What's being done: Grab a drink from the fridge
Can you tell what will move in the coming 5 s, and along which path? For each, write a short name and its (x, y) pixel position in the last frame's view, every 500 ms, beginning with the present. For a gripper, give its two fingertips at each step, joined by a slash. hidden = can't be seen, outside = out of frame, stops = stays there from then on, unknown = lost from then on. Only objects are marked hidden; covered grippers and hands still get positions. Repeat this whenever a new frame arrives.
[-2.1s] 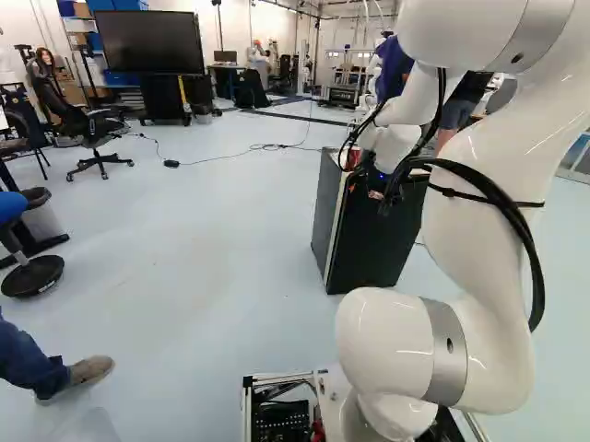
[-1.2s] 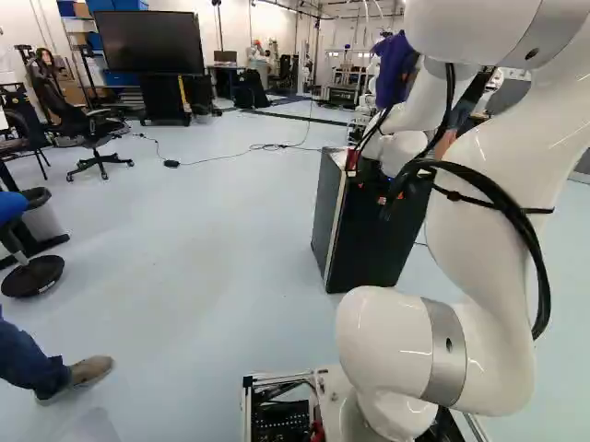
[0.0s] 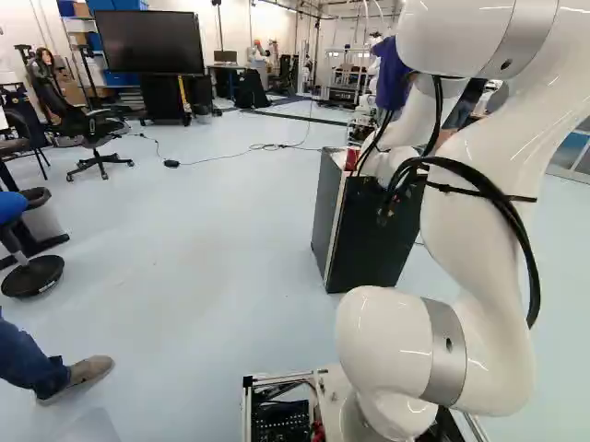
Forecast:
robot gripper: (360, 177)/(391, 181) (360, 175)/(391, 180) (360, 174)/(391, 178) (360, 173)/(391, 176) (359, 170)/(391, 174) (353, 162)/(386, 165) (347, 152)/(380, 155) (342, 149)/(374, 152) (341, 151)/(369, 153) (342, 155)/(366, 157) (343, 154)/(363, 156)

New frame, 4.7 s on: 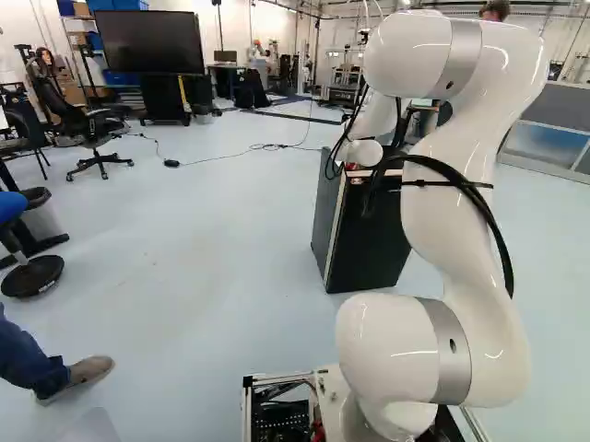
red drink can: (353, 159) (353, 155) (352, 151) (352, 146) (353, 144) (352, 146) hidden hidden hidden hidden hidden
robot gripper: (342, 157)/(364, 158) (343, 153)/(362, 155) (345, 149)/(361, 151) (345, 145)/(361, 146) (346, 142)/(361, 144) (344, 144)/(360, 146) (341, 151)/(358, 153) (337, 161)/(355, 163) (336, 179)/(355, 180) (336, 198)/(355, 200) (336, 206)/(356, 209)

